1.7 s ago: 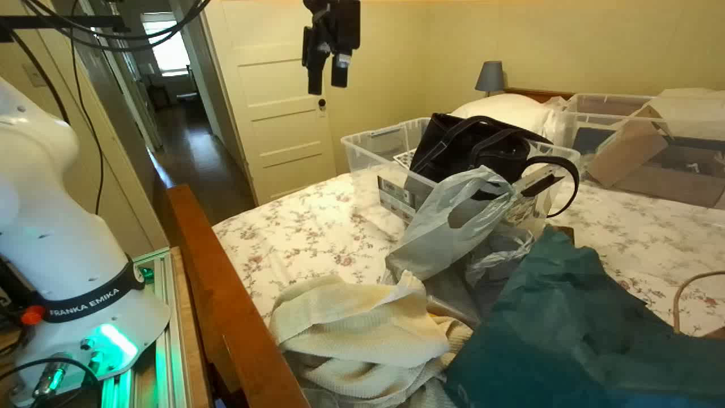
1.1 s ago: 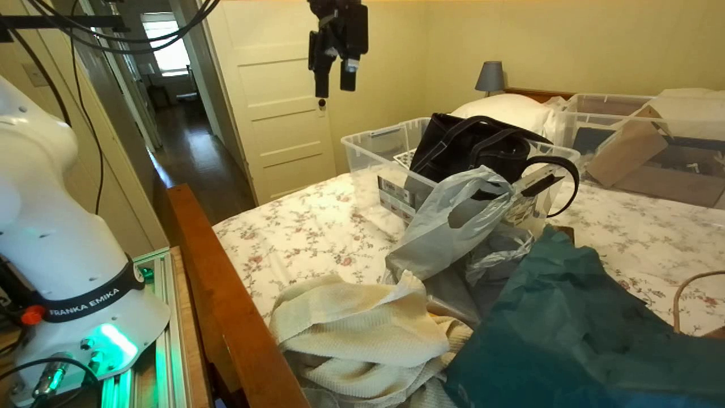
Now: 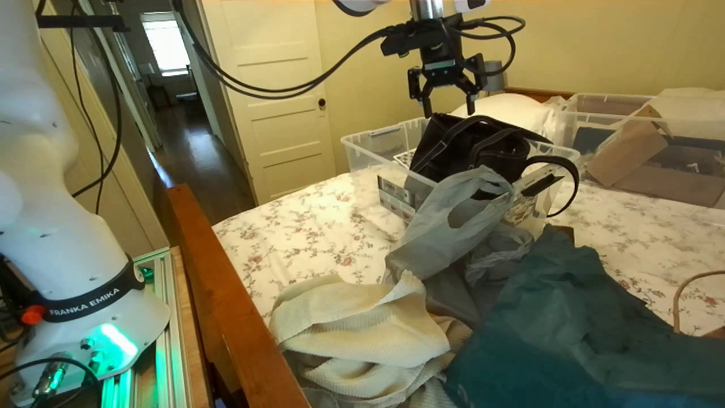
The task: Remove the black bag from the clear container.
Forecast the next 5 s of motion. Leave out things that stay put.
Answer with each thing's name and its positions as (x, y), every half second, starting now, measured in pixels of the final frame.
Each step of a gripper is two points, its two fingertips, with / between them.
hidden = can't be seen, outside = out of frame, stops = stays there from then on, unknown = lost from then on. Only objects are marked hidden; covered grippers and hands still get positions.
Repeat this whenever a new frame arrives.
gripper: (471, 114)/(432, 118) (474, 116)/(435, 120) (485, 132)/(450, 134) (497, 139)/(463, 138) (494, 151)/(462, 145) (476, 151)/(461, 144) (461, 139)/(460, 138) (462, 133)/(453, 128) (479, 150)/(455, 140) (456, 148)/(443, 140) (453, 136)/(451, 135)

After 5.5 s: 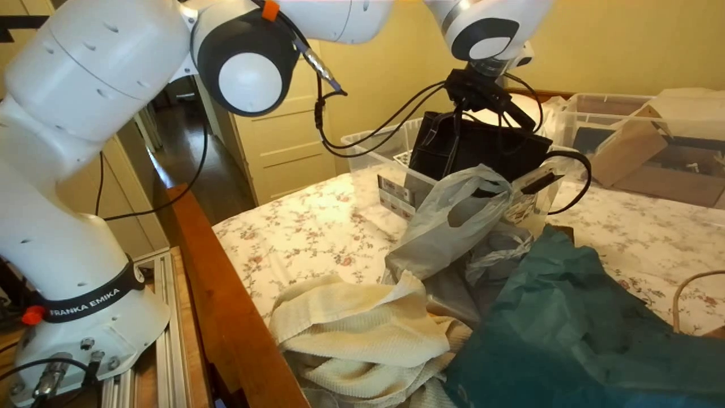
black handbag: (478, 156) (480, 150) (478, 142) (472, 126) (462, 112) (463, 102) (461, 94) (458, 85) (444, 77) (419, 75) (397, 70)
gripper: (458, 116)/(456, 115) (460, 94)/(458, 94) (459, 76)/(457, 76) (453, 48)/(451, 48) (456, 14)/(454, 14) outside outside outside outside outside outside

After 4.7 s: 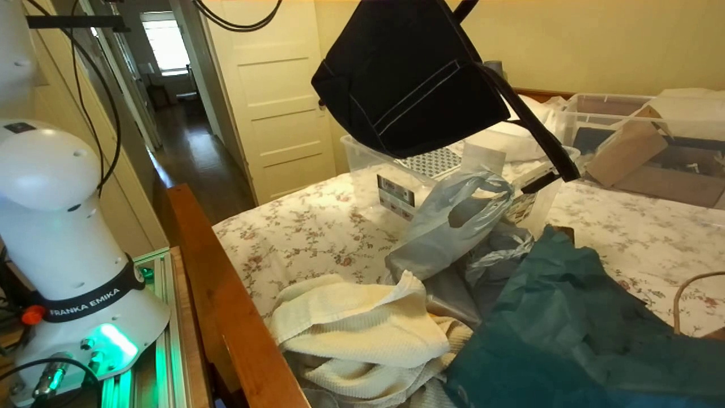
black handbag: (410, 74) (391, 69) (374, 74) (372, 74) (370, 75) (366, 73) (358, 74) (356, 75) (347, 71) (338, 67) (336, 65)
clear plastic container: (458, 178) (454, 177) (449, 175) (448, 174) (448, 174) (446, 172) (445, 172) (443, 172) (440, 171) stops

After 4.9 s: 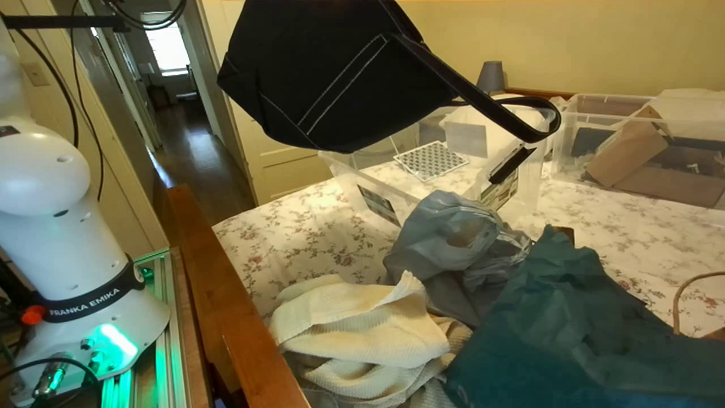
black handbag: (331, 65) (352, 66) (372, 67) (393, 68) (408, 60) (410, 60) (426, 73) (410, 59) (372, 48) (347, 45) (331, 53)
clear plastic container: (434, 168) (440, 171) (447, 175) (453, 178) stops

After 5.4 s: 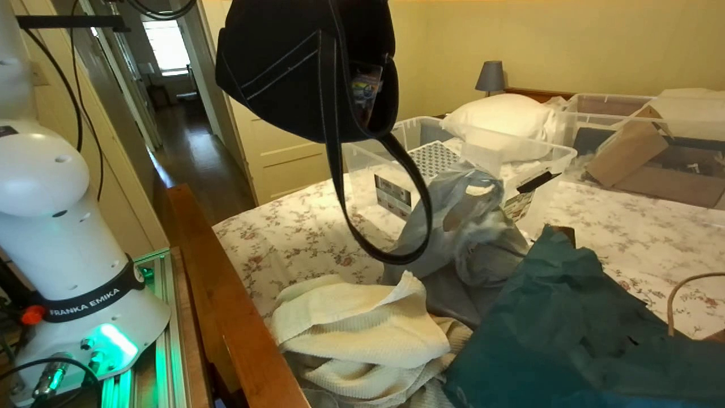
black handbag: (312, 66) (313, 90) (306, 107) (306, 117) (306, 123) (307, 129) (307, 133) (306, 155) (309, 217) (310, 236) (310, 236)

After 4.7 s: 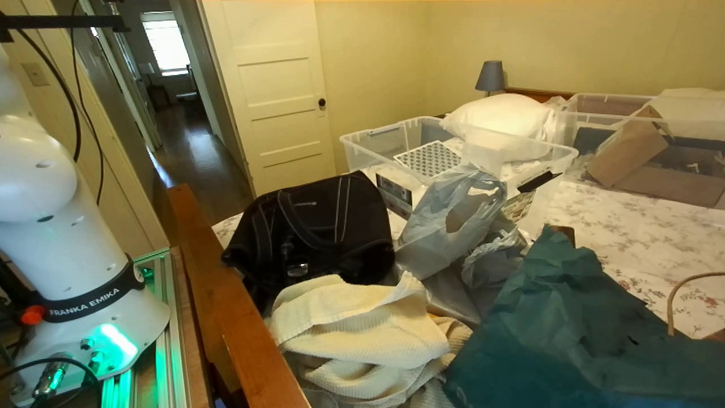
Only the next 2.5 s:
gripper: outside outside outside outside outside (249, 12)/(232, 9)

